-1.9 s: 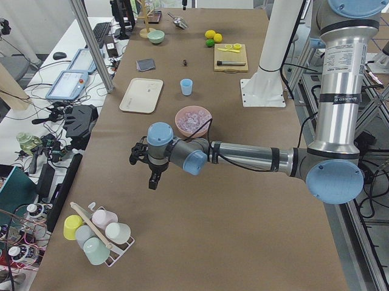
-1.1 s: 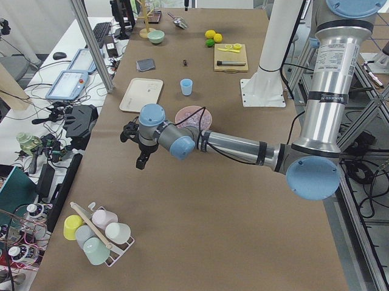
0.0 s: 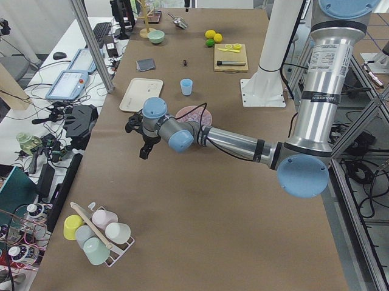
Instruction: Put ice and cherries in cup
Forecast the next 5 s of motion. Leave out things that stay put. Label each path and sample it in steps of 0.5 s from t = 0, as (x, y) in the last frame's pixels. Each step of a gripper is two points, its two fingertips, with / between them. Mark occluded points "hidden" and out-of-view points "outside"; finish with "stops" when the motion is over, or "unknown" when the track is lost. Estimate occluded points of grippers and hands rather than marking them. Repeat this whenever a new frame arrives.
robot's left gripper: (146, 157)/(155, 142) (145, 157)/(154, 143) (143, 157)/(152, 144) (142, 154)/(152, 141) (153, 121)/(160, 108) (177, 120)/(181, 108) (190, 127)/(193, 116) (192, 128)/(195, 117) stops
robot's right gripper: (187, 10)/(186, 5) (183, 15)/(182, 11) (181, 25)/(181, 21) (179, 42)/(180, 38) (179, 42)/(179, 37) (179, 35)/(179, 30) (177, 31)/(177, 27) stops

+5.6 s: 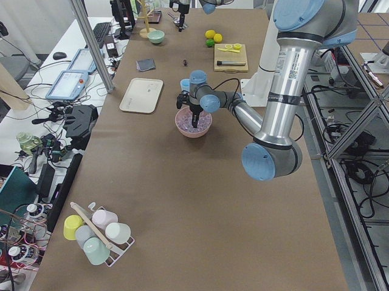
clear ice cube: (194, 127) (193, 122) (191, 112) (189, 94) (187, 79) hidden hidden hidden hidden hidden hidden
robot's left gripper: (195, 127)/(196, 121) (195, 125)/(196, 119) (189, 112)/(191, 106) (180, 84)/(181, 78) (188, 79)/(189, 74) (187, 81)/(188, 76) (187, 82)/(188, 76) (184, 83)/(186, 73) (184, 102)/(186, 91) (187, 116)/(189, 104) (188, 121)/(190, 110)

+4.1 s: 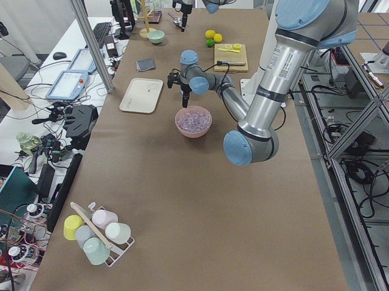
clear ice cube: (188, 124) (188, 124) (188, 124) (188, 124) (187, 118) (185, 105) (182, 92) (183, 83) hidden hidden hidden
robot's left gripper: (185, 107)/(187, 95) (188, 118)/(190, 106) (188, 122)/(190, 111) (188, 123)/(190, 114) (189, 123)/(190, 117) (189, 119)/(190, 117) (182, 99)/(183, 96) (184, 81)/(185, 78) (185, 81)/(186, 78) (184, 82)/(186, 78) (174, 90)/(178, 79)

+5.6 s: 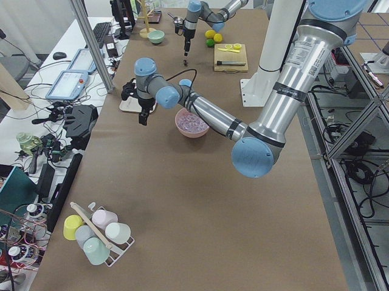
robot's right gripper: (185, 55)/(185, 49) (182, 59)/(182, 53) (183, 63)/(182, 56) (183, 64)/(182, 57) (184, 64)/(183, 57) (184, 64)/(183, 59) (184, 64)/(184, 61) (183, 62)/(183, 60) (181, 58)/(180, 56) (177, 59)/(177, 57) (180, 67)/(180, 65)

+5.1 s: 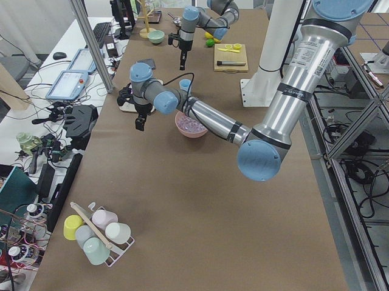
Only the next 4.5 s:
dark cherries: (182, 69) (184, 73) (186, 78) (186, 81) (186, 83) stops
robot's left gripper: (142, 130)/(148, 116) (142, 131)/(149, 116) (142, 130)/(149, 116) (143, 128)/(149, 114) (143, 134)/(150, 120) (137, 149)/(145, 134) (126, 186)/(138, 168) (126, 201)/(137, 182) (123, 194)/(134, 174) (133, 196)/(143, 176)
robot's right gripper: (181, 69)/(181, 67) (183, 77)/(183, 75) (184, 79)/(184, 76) (185, 80)/(185, 74) (180, 62)/(180, 55) (179, 29)/(177, 23) (184, 11)/(180, 7) (186, 8)/(182, 4) (185, 6)/(181, 1) (183, 6)/(180, 2)

